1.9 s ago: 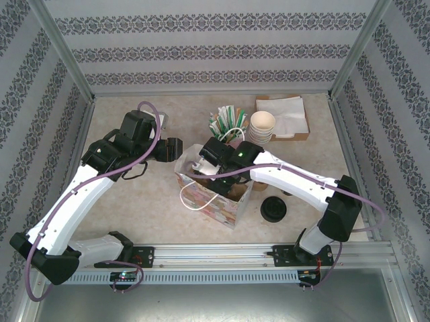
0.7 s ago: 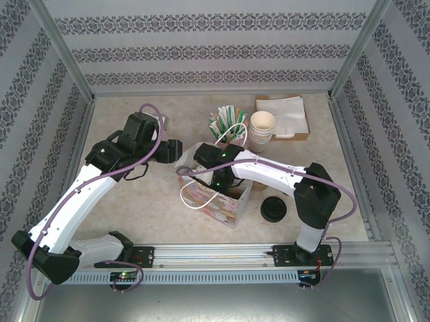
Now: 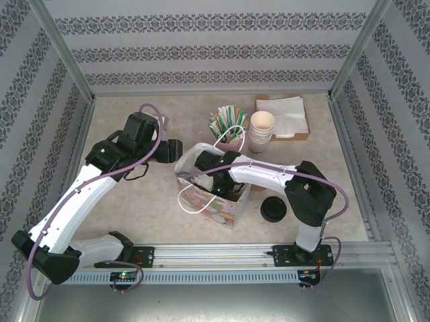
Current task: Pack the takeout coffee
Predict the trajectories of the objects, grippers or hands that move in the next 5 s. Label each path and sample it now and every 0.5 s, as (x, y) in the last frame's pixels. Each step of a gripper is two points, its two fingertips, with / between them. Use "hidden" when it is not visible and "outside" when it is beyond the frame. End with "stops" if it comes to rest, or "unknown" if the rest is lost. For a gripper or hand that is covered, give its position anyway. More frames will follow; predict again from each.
robot's right gripper: (214, 206)/(218, 200) (214, 209)/(219, 200) (207, 201)/(217, 186) (208, 194)/(218, 178) (209, 192)/(219, 177) (211, 190)/(221, 174) (212, 188)/(222, 173) (213, 186)/(224, 170) (214, 181)/(225, 165) (228, 155)/(252, 139) (298, 132)/(328, 141)

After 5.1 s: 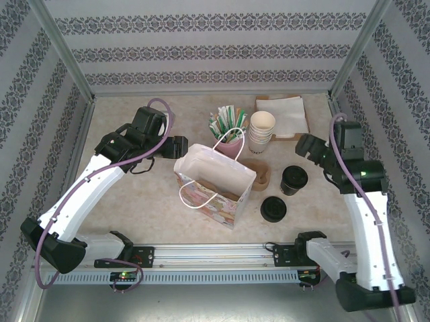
black lidded coffee cup: (294, 180) (294, 180) (294, 180) (294, 180) (294, 180) (294, 180) (290, 163) (276, 138) (263, 137) (263, 142) (271, 138)
robot's right gripper: (304, 143)/(330, 155) (288, 167)/(311, 177) (287, 167)/(311, 175) (287, 170)/(309, 177) (286, 171)/(308, 178) (287, 173)/(306, 178) (285, 162)/(304, 164) (272, 136)/(293, 130) (261, 139)/(281, 129) (258, 148)/(275, 135) (270, 145)/(288, 133)

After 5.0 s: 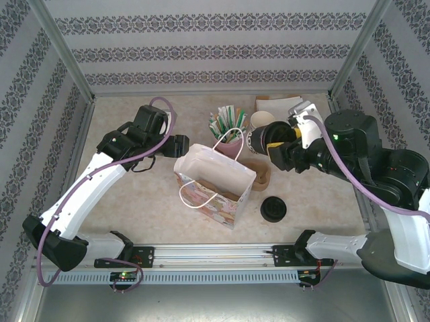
black lidded coffee cup: (271, 138) (236, 151) (227, 170) (226, 180) (226, 183) (228, 185) stops
robot's right gripper: (269, 145)/(288, 133) (235, 157)/(249, 142) (221, 173)/(233, 158) (220, 184)/(230, 169) (221, 188)/(231, 174) (222, 191)/(232, 177) (223, 193)/(232, 180) (223, 196)/(233, 183) (222, 198)/(231, 185) stops

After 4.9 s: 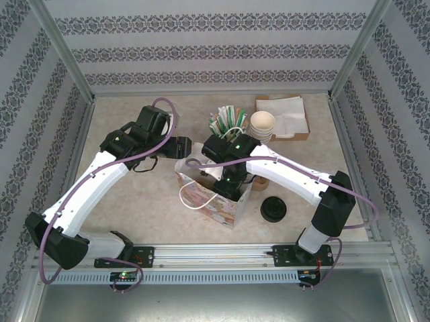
patterned paper bag: (214, 185) (214, 185) (214, 186) (214, 186) (215, 186) (215, 186) (215, 186) (215, 186) (216, 186) (217, 187) (224, 188)
black lidded coffee cup: (228, 188) (227, 188) (228, 189) (229, 190) (230, 192) (231, 193) (232, 194) (232, 195) (231, 196) (232, 199) (235, 203)

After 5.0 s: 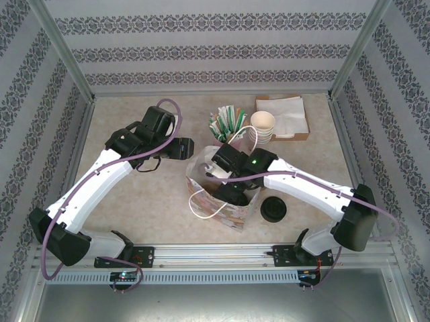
robot's left gripper: (173, 146)/(190, 149) (173, 147)/(190, 149) (174, 146)/(191, 148) (174, 146)/(191, 148) (174, 145)/(192, 147) (173, 142)/(191, 144) (170, 138)/(188, 140) (177, 135)/(195, 138) (182, 135)/(198, 139) stops
robot's right gripper: (219, 202)/(234, 183) (218, 198)/(234, 179) (218, 192)/(235, 173) (221, 187)/(240, 168) (227, 179)/(247, 160) (239, 151)/(265, 136) (266, 106)/(282, 105) (243, 97)/(248, 96) (222, 113)/(227, 110) (216, 120)/(219, 118) (217, 119)/(221, 117)

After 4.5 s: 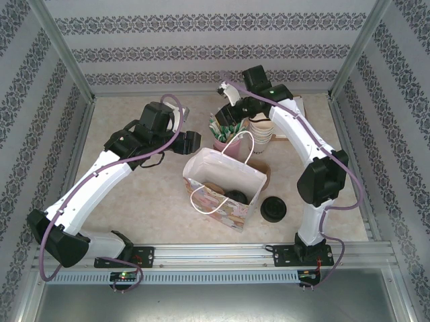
robot's right gripper: (216, 120)/(219, 118) (217, 119)/(221, 117) (219, 116)/(224, 112) (222, 114)/(226, 111) (225, 112)/(232, 109) (229, 104)/(235, 102) (232, 107)/(236, 106) (231, 111)/(237, 110) (229, 110)/(233, 109) (231, 107)/(233, 107) (237, 107)/(242, 106)

